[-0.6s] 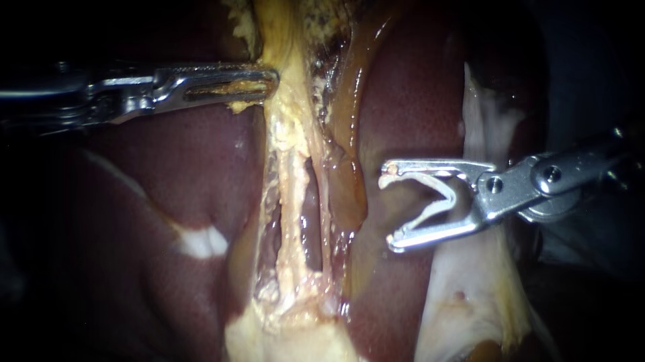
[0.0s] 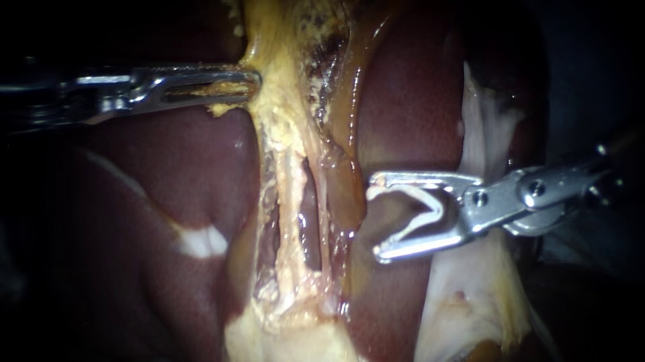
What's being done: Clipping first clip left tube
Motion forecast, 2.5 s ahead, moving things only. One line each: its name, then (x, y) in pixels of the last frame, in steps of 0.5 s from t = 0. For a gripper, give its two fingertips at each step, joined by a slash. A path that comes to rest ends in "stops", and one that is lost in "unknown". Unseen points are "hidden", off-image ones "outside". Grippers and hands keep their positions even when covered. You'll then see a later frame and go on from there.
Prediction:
white surgical clip: (406, 216) (369, 224) (331, 231) (303, 238) (289, 246) (280, 250)
yellow gallbladder tissue: (276, 70) (269, 73) (262, 77) (258, 79) stops
left gripper: (259, 78)/(257, 88) (247, 84)/(245, 95) (234, 90)/(232, 101) (227, 95)/(225, 106) stops
right gripper: (371, 180)/(377, 257) (338, 192)/(339, 261) (306, 205)/(302, 265) (280, 218)/(273, 266) (265, 234)/(258, 264) (256, 243)/(249, 262)

